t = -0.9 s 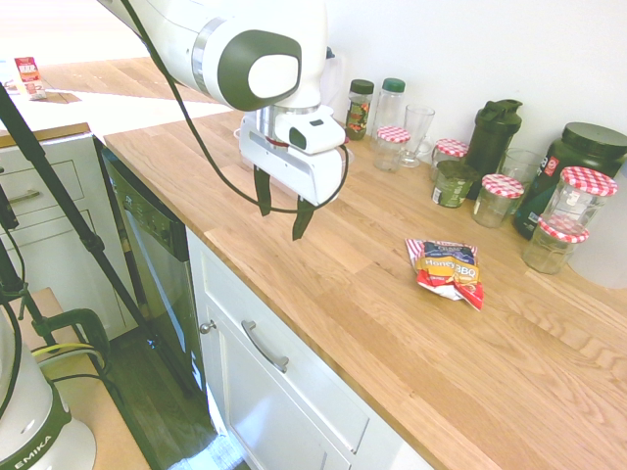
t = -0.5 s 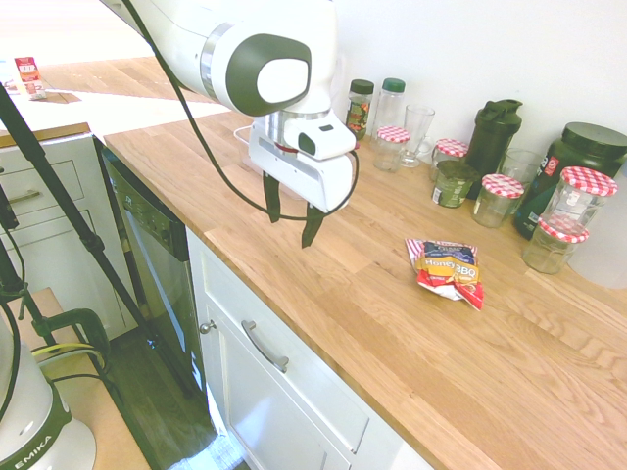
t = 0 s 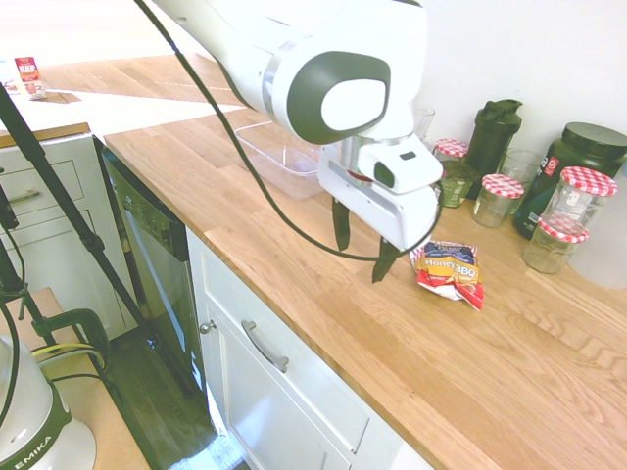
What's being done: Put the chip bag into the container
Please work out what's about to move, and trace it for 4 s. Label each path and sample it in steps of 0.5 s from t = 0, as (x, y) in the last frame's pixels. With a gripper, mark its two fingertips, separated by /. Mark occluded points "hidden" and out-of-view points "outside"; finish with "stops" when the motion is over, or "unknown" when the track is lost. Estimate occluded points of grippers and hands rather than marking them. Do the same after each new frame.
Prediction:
honey BBQ chip bag: (447, 271) (447, 271) (449, 272) (446, 269) (440, 251) (412, 178) (343, 146) (302, 138) (298, 150)
robot gripper: (342, 250)/(375, 282) (405, 257)/(442, 288) (420, 264)/(451, 290) (427, 268)/(446, 288) (427, 249)/(436, 259) (395, 171)/(402, 181) (326, 144)/(333, 152) (286, 139)/(294, 145) (283, 150)/(290, 156)

